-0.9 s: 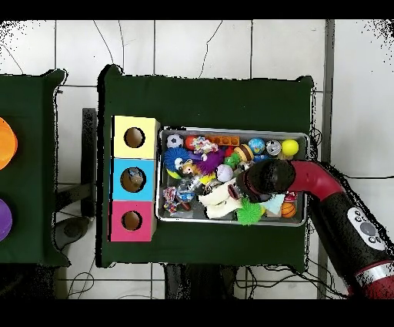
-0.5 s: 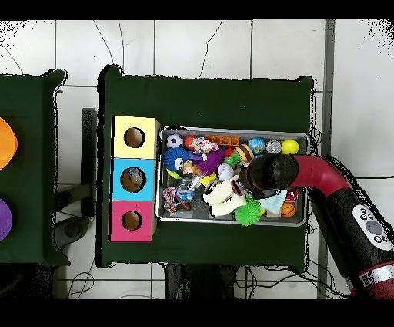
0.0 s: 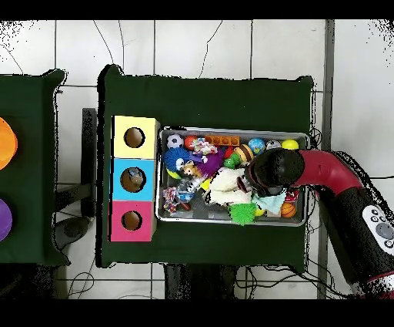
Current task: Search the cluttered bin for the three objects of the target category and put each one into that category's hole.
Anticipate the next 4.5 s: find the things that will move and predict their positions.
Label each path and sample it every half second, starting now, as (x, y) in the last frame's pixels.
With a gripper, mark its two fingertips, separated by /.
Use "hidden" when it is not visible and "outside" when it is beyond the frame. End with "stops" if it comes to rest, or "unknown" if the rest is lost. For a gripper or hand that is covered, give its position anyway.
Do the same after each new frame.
cream knitted cloth: (229, 187) (239, 181) (242, 181) (248, 175) (263, 162) (268, 163) (265, 165) (261, 170) stops
teal plastic cup: hidden hidden (18, 63) (34, 59) (39, 64) stops
robot gripper: (239, 181)/(243, 189) (246, 179)/(250, 188) (249, 181)/(253, 191) (258, 174)/(262, 184) (272, 160)/(275, 170) (280, 162)/(283, 172) (276, 167)/(279, 176) (267, 172)/(270, 182) (258, 179)/(261, 189) (247, 183)/(251, 194)

